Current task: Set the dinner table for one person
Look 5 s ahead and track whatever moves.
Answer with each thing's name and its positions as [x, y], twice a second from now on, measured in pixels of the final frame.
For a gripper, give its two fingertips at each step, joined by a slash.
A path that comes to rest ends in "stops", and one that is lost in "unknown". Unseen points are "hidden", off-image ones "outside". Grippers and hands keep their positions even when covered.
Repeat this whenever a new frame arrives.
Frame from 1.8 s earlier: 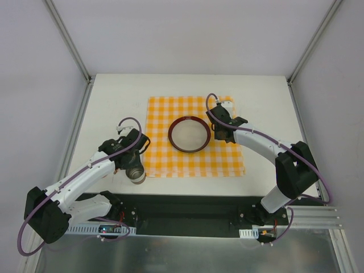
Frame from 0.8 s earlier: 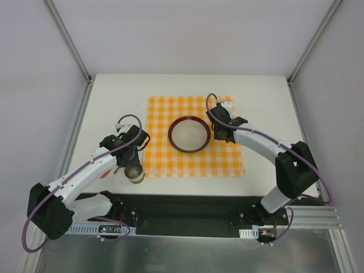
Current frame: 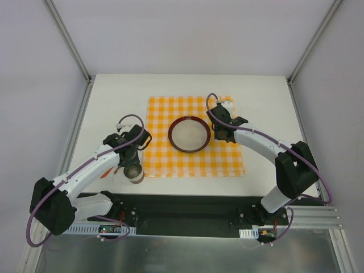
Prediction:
metal cup: [134, 173] [142, 169] [143, 168] [140, 160] [145, 155] [159, 144] [177, 131] [181, 131] stops
robot's left gripper: [125, 164]/[132, 163] [131, 169]/[133, 169] [134, 168]/[134, 168] [131, 160]/[131, 160] [136, 155]/[136, 155] [151, 142]/[152, 142] [171, 129]/[172, 129] stops
robot's right gripper: [221, 135]/[225, 135] [221, 135]/[226, 135] [221, 135]/[225, 135] [220, 136]/[224, 136] [221, 136]/[226, 136] [222, 135]/[226, 135] [220, 133]/[224, 133] [209, 124]/[215, 123] [210, 118]/[217, 117] [198, 119]/[205, 118] [188, 126]/[194, 124]

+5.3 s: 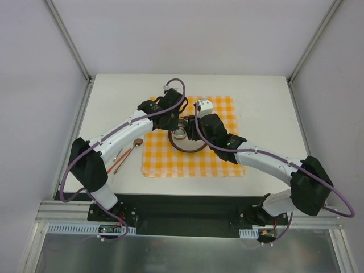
metal cup: [180, 129] [179, 129] [179, 128] [180, 128] [185, 125] [196, 116] [207, 106] [214, 102] [220, 100] stops
robot's left gripper: [172, 127]/[173, 127] [172, 127]/[173, 128] [171, 128]/[172, 128] [171, 127]/[175, 127] [167, 127]/[174, 127] [166, 131]/[171, 131] [166, 132]/[170, 133] stops
robot's right gripper: [185, 128]/[191, 126] [185, 126]/[186, 126] [185, 125]/[185, 125] [186, 127]/[186, 127] [192, 120]/[193, 120] [205, 104]/[206, 104] [215, 101]/[215, 101] [222, 98]/[222, 98] [228, 97]/[228, 97] stops

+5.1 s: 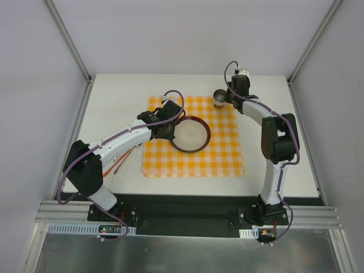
robot's left gripper: [166, 135]/[170, 135] [166, 135]/[170, 135] [165, 136]/[169, 136] [165, 136]/[169, 137] [158, 134]/[172, 136] [155, 140]/[171, 142] [143, 144]/[157, 143] [136, 148]/[149, 146] [129, 149]/[143, 146] [128, 152]/[139, 150] [128, 152]/[136, 150]
robot's right gripper: [228, 97]/[228, 97] [228, 100]/[228, 100] [227, 102]/[227, 102] [224, 103]/[230, 104] [225, 95]/[232, 96] [214, 111]/[222, 111] [218, 116]/[226, 115] stops

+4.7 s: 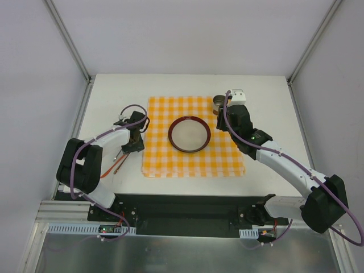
brown wooden spoon: [128, 156] [131, 156] [134, 156] [137, 155] [140, 155] [150, 148] [172, 145] [188, 143] [201, 147] [208, 148] [212, 147]
robot's left gripper: [129, 152]/[137, 150] [129, 152]/[133, 151] [134, 151]/[136, 150] [137, 150]/[137, 150] [138, 149]/[138, 149] [150, 139]/[151, 139] [173, 138]/[174, 138] [191, 135]/[192, 135] [206, 141]/[206, 141] [210, 143]/[211, 144] [215, 142]/[216, 142]
robot's right gripper: [218, 117]/[226, 117] [218, 118]/[226, 117] [219, 118]/[226, 118] [218, 119]/[226, 118] [217, 120]/[225, 119] [214, 123]/[222, 122] [227, 124]/[234, 124] [228, 125]/[236, 126] [229, 128]/[237, 128] [233, 132]/[240, 132] [233, 133]/[240, 133]

